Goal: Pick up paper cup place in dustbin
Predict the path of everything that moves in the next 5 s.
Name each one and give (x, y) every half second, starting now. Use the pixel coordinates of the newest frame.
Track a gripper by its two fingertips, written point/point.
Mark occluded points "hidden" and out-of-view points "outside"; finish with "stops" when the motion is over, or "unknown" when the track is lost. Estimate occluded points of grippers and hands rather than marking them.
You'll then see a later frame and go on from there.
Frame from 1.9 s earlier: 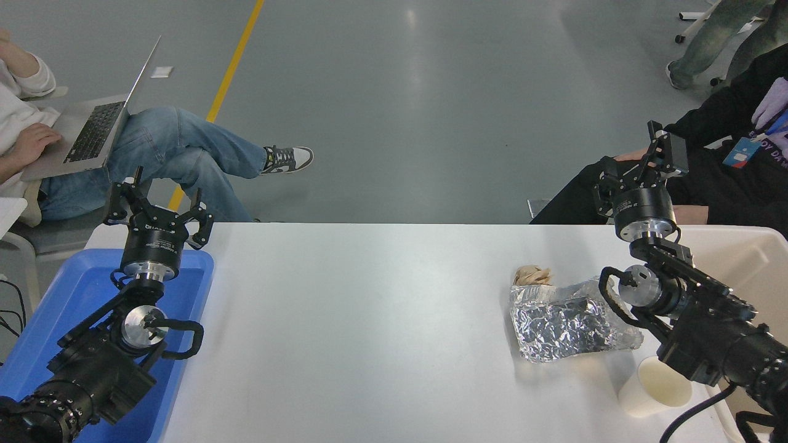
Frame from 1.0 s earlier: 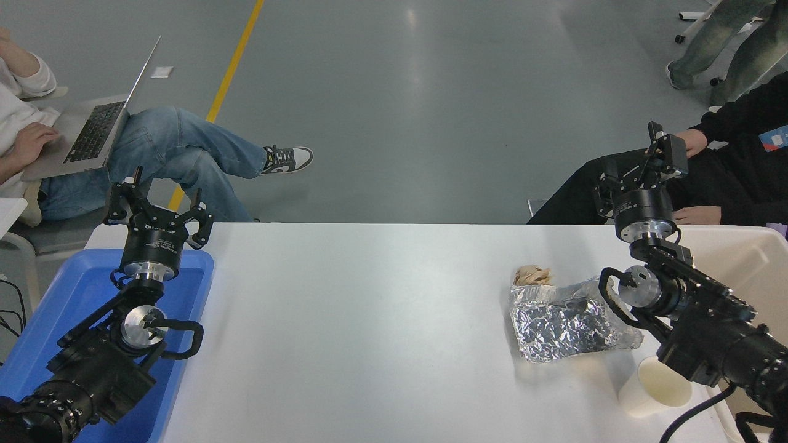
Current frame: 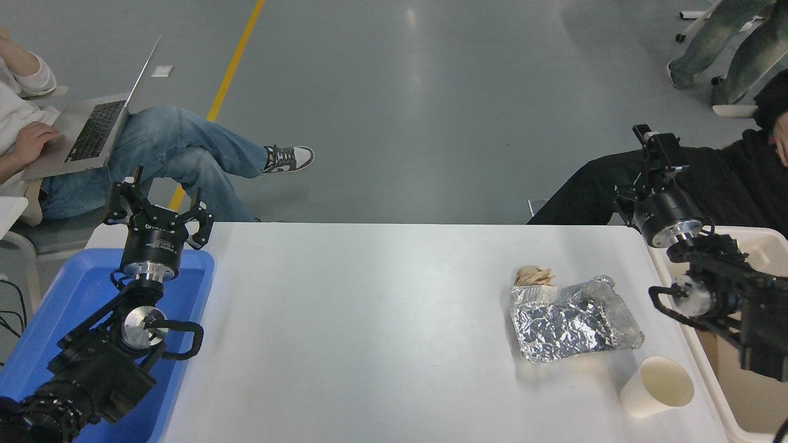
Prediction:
white paper cup: (655, 386) (655, 386) (655, 386) (655, 386) (655, 386) (655, 386) (655, 386) (655, 386) (664, 383) (652, 379) (667, 336)
right gripper: (619, 182)/(639, 127) (647, 203)/(624, 163) (714, 255)/(654, 222) (760, 244)/(683, 227) (780, 273)/(697, 262) (760, 337)/(682, 319) (742, 378)/(669, 358) (734, 396)/(665, 375) (707, 396)/(686, 388) (681, 391)/(672, 386) (701, 347)/(692, 342)

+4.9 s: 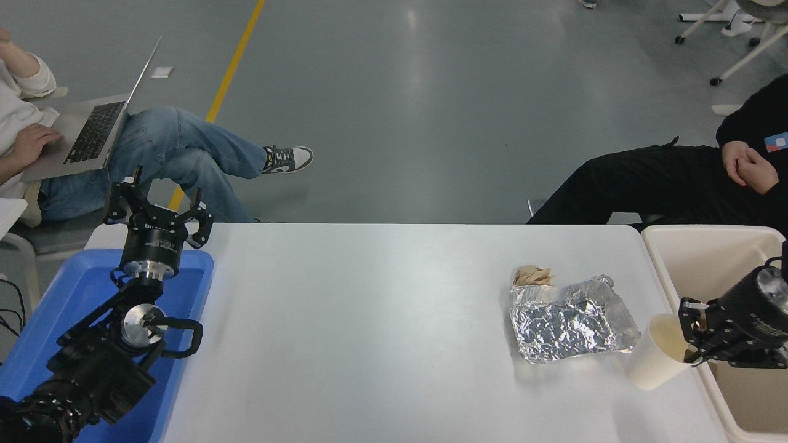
white paper cup: (661, 352) (688, 273) (717, 213) (747, 208) (776, 250) (787, 275) (786, 290) (780, 308) hidden hidden hidden
right gripper: (694, 363)/(686, 358) (726, 284)/(718, 279) (757, 225)/(750, 220) (776, 208)/(768, 203) outside outside (787, 294)/(783, 289) outside (787, 295)/(765, 277) (785, 272)/(739, 256) (760, 230)/(689, 212)

